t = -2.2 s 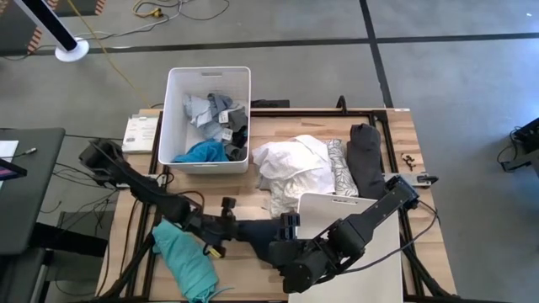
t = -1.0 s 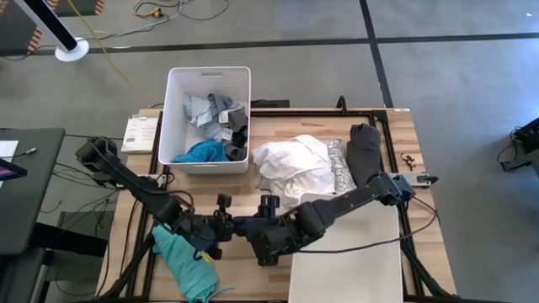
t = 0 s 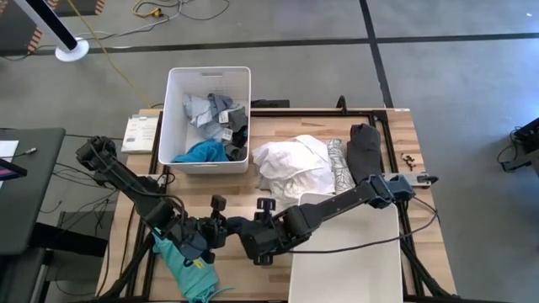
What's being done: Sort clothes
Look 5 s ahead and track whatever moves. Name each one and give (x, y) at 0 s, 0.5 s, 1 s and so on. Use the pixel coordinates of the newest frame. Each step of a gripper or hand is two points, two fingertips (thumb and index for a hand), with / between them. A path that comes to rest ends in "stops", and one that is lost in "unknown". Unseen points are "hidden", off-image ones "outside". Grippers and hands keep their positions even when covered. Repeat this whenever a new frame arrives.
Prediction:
navy folded garment: (237, 230) (229, 212) (222, 194) (214, 176) (202, 129) (200, 101) (205, 91) (210, 87) (216, 87) (214, 92) (214, 97)
robot's left gripper: (239, 228)/(239, 229) (234, 220)/(232, 231) (207, 195)/(207, 212) (195, 191)/(196, 207) (196, 199)/(196, 214) (202, 207)/(202, 223) (203, 209)/(204, 225) stops
robot's right gripper: (250, 234)/(251, 222) (252, 227)/(252, 225) (241, 212)/(241, 210) (224, 177)/(225, 174) (207, 128)/(208, 126) (206, 98)/(207, 96) (210, 88)/(211, 86) (219, 86)/(220, 85) (221, 91)/(226, 86) (216, 98)/(226, 88) (219, 101)/(229, 91)

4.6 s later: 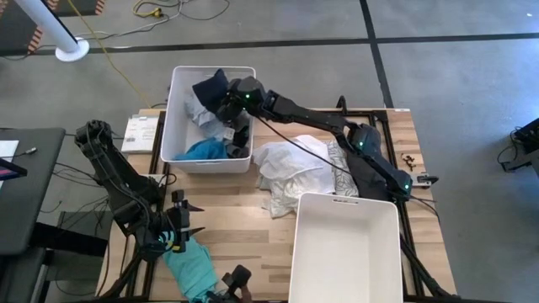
navy folded garment: (214, 93) (214, 98) (214, 103) (212, 102) (221, 100) (223, 104) (224, 112) (218, 120) (215, 125) stops
white bin with colored clothes: (210, 119) (208, 119) (206, 119) (205, 120) (216, 118) (216, 119) (218, 119) stops
human hand: (236, 297)/(244, 286) outside outside outside outside (242, 300)/(252, 294) (247, 300)/(257, 292) outside outside outside outside
robot's left gripper: (204, 211)/(205, 227) (204, 211)/(205, 228) (204, 211)/(205, 227) (204, 211)/(205, 227) (205, 212)/(205, 228) (206, 213)/(205, 230) (206, 213)/(205, 230) (206, 213)/(206, 229) (197, 233)/(191, 248) (190, 249)/(178, 267) (190, 252)/(176, 270)
robot's right gripper: (217, 98)/(227, 88) (221, 101)/(231, 92) (224, 106)/(233, 96) (216, 104)/(224, 95) (214, 106)/(222, 100) (222, 104)/(231, 97) (218, 113)/(227, 102) (219, 110)/(228, 100) (207, 141)/(205, 129) (223, 181)/(219, 166) (235, 217)/(229, 199)

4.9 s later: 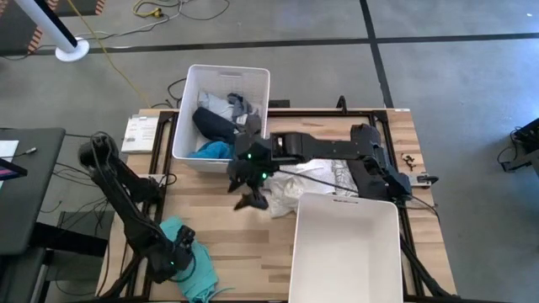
turquoise drawstring shorts: (185, 260) (187, 259) (189, 258) (194, 249) (202, 237) (203, 228) (203, 228) (204, 230) (205, 223) (208, 219) (212, 224)
robot's left gripper: (190, 252)/(176, 271) (192, 247)/(182, 263) (192, 252)/(189, 257) (199, 245)/(196, 249) (205, 235)/(204, 240) (207, 229)/(207, 234) (202, 228)/(202, 233) (204, 233)/(204, 237) (208, 226)/(208, 230) (210, 213)/(211, 218) (218, 219)/(217, 224)
robot's right gripper: (234, 211)/(229, 193) (242, 235)/(235, 217) (256, 257)/(248, 237) (270, 267)/(262, 245) (269, 268)/(262, 244) (266, 255)/(260, 232) (257, 233)/(256, 211) (239, 243)/(234, 221) (231, 245)/(225, 225) (223, 247)/(217, 227) (221, 250)/(213, 230)

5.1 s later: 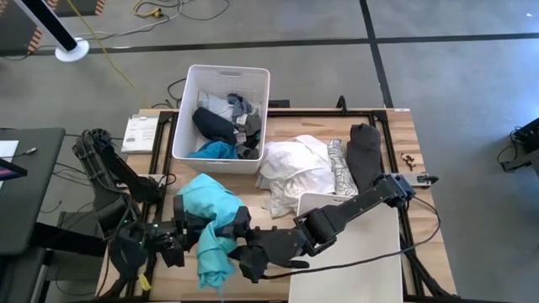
turquoise drawstring shorts: (212, 225) (215, 226) (223, 227) (227, 206) (219, 172) (210, 137) (208, 119) (215, 126) (222, 133) (225, 138) (225, 141)
robot's left gripper: (218, 222)/(218, 227) (222, 225)/(221, 231) (225, 222)/(224, 231) (205, 191)/(206, 206) (192, 185)/(192, 200) (196, 204)/(194, 218) (205, 218)/(203, 231) (213, 227)/(210, 241) stops
robot's right gripper: (220, 249)/(212, 229) (216, 245)/(210, 228) (214, 236)/(214, 235) (217, 220)/(217, 219) (210, 183)/(210, 182) (201, 139)/(201, 138) (207, 104)/(207, 103) (214, 113)/(214, 112) (220, 128)/(220, 126) (220, 132)/(221, 129) (220, 137)/(223, 125)

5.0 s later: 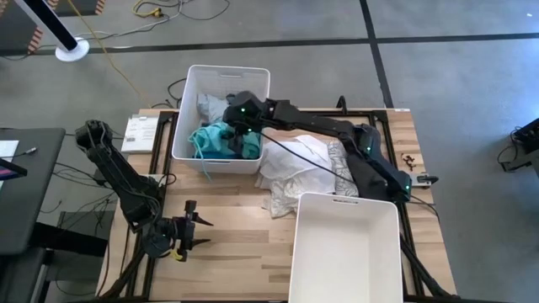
robot's left gripper: (213, 227)/(211, 240) (213, 226)/(211, 240) (213, 226)/(211, 240) (213, 226)/(211, 239) (215, 224)/(213, 237) (215, 223)/(213, 236) (215, 224)/(213, 237) (215, 224)/(213, 237) (215, 223)/(213, 237) (195, 206)/(193, 220) (182, 189)/(184, 199)
robot's right gripper: (220, 137)/(223, 125) (226, 137)/(228, 125) (222, 139)/(225, 122) (213, 144)/(213, 126) (210, 147)/(210, 139) (221, 137)/(221, 136) (216, 135)/(217, 129) (206, 148)/(205, 134) (205, 154)/(204, 143) (232, 173)/(228, 162) (263, 196)/(258, 185)

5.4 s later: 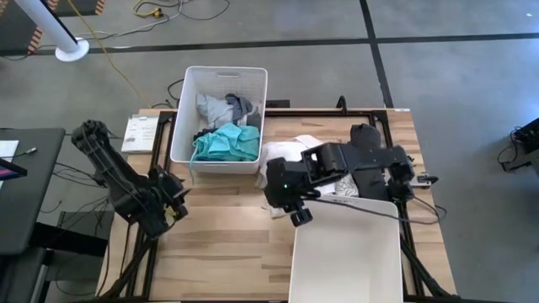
robot's left gripper: (183, 180)/(188, 189) (188, 174)/(194, 181) (192, 169)/(196, 174) (203, 176)/(203, 176) (195, 131)/(195, 132) (209, 136)/(209, 136) (205, 133)/(209, 144) (192, 113)/(197, 126) (181, 139)/(182, 151) (186, 170)/(185, 181) (199, 191)/(193, 202)
robot's right gripper: (275, 207)/(270, 196) (280, 218)/(275, 206) (278, 219)/(274, 207) (279, 220)/(274, 208) (279, 220)/(274, 208) (281, 226)/(277, 213) (290, 225)/(286, 213) (287, 216)/(284, 204) (283, 197)/(282, 185) (280, 184)/(283, 166) (280, 177)/(287, 161)

